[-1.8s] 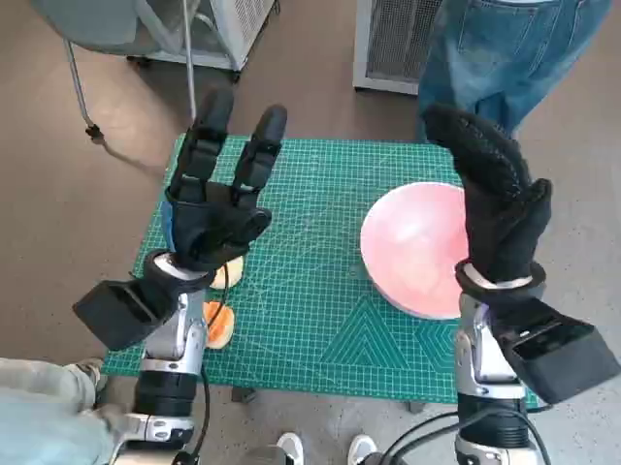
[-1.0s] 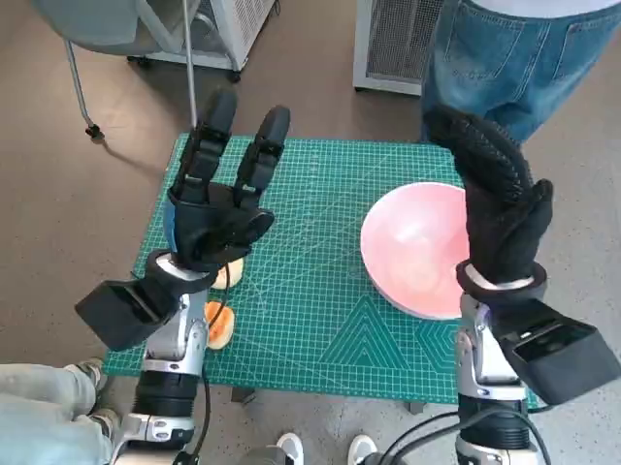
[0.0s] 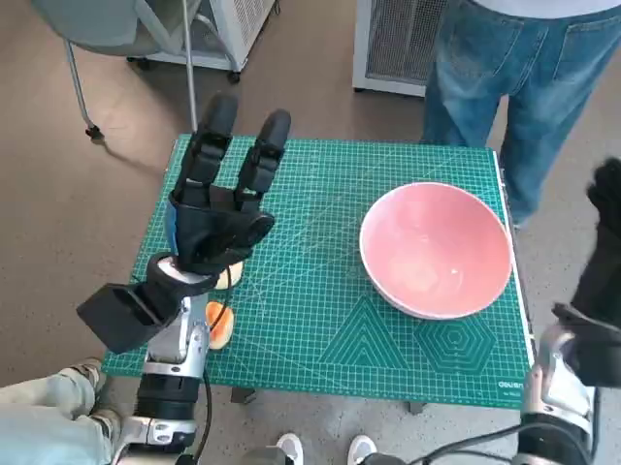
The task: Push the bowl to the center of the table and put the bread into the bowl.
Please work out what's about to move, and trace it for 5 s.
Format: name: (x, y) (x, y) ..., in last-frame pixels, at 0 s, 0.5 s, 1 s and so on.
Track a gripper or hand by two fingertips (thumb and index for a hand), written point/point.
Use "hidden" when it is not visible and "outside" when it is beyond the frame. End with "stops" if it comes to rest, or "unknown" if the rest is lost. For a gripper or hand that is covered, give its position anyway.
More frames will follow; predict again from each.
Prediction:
pink bowl: (437, 250) (437, 250) (432, 249) (399, 243) (366, 233) (355, 230) stops
left gripper: (270, 221)/(282, 114) (269, 218)/(280, 112) (269, 218)/(282, 115) (256, 216)/(268, 110) (249, 220)/(256, 113) (245, 221)/(251, 117) (228, 220)/(234, 116) (205, 244)/(221, 147) (180, 286)/(214, 199) (155, 329)/(207, 251) (159, 352)/(213, 281)
hand on the right: (619, 228)/(611, 164) (619, 253)/(581, 210) (581, 223)/(537, 193) (542, 195)/(498, 169) (503, 166)/(461, 145) (482, 147)/(436, 130) (501, 129)/(443, 104) (524, 132)/(448, 93) (543, 149)/(445, 92) (563, 165)/(443, 91) (564, 166)/(441, 89)

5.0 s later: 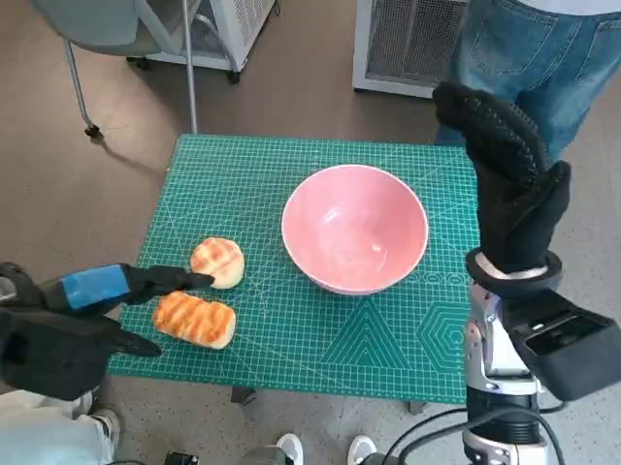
oblong bread loaf: (194, 320) (194, 322) (196, 310) (195, 309) (184, 332) (227, 286) (284, 223) (341, 196) (372, 218) (368, 232) (364, 242)
round bread bun: (216, 264) (216, 264) (221, 257) (226, 253) (229, 250) stops
left gripper: (159, 352)/(213, 281) (172, 357)/(221, 294) (185, 341)/(232, 285) (190, 331)/(235, 295) (184, 353)/(228, 325) (221, 312)/(278, 282) (270, 252)/(342, 219) (327, 225)/(397, 195) (367, 242)/(417, 217) (353, 245)/(407, 208) (310, 233)/(370, 167)
hand on the right: (564, 166)/(441, 89) (564, 166)/(440, 91) (563, 168)/(440, 93) (567, 171)/(443, 93) (573, 169)/(448, 92) (574, 169)/(448, 93) (573, 169)/(446, 94) (575, 173)/(448, 97) (580, 180)/(455, 103) (581, 186)/(457, 107) (581, 189)/(457, 108)

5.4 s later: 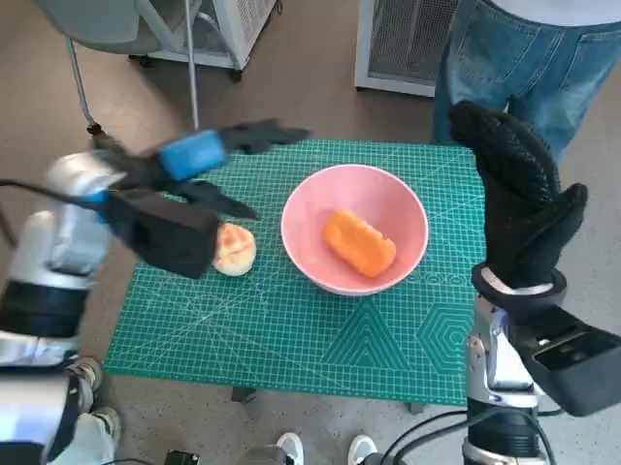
round bread bun: (230, 249) (230, 249) (230, 249) (230, 249) (228, 251) (231, 250) (236, 250) (240, 192) (290, 165) (334, 194) (353, 229)
left gripper: (256, 215)/(308, 134) (214, 229)/(253, 149) (210, 244)/(250, 176) (205, 259)/(247, 202) (208, 270)/(246, 217) (214, 271)/(252, 220) (217, 266)/(258, 226) (219, 212)/(262, 165) (264, 188)/(312, 138) (306, 214)/(359, 169) (327, 248)/(383, 206)

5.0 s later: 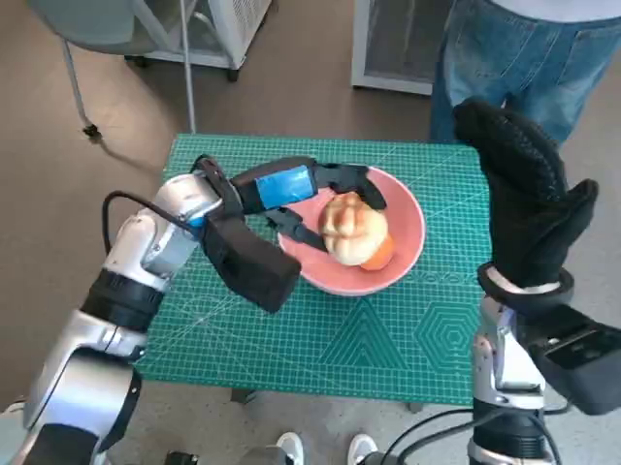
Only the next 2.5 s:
round bread bun: (353, 229) (342, 260) (336, 264) stops
left gripper: (327, 248)/(383, 206) (339, 247)/(391, 155) (306, 206)/(334, 72) (254, 179)/(269, 28) (235, 175)/(252, 25) (237, 178)/(263, 34)
hand on the right: (592, 184)/(464, 105) (593, 187)/(463, 107) (594, 178)/(461, 99) (606, 159)/(464, 76) (611, 147)/(465, 62) (608, 142)/(463, 59)

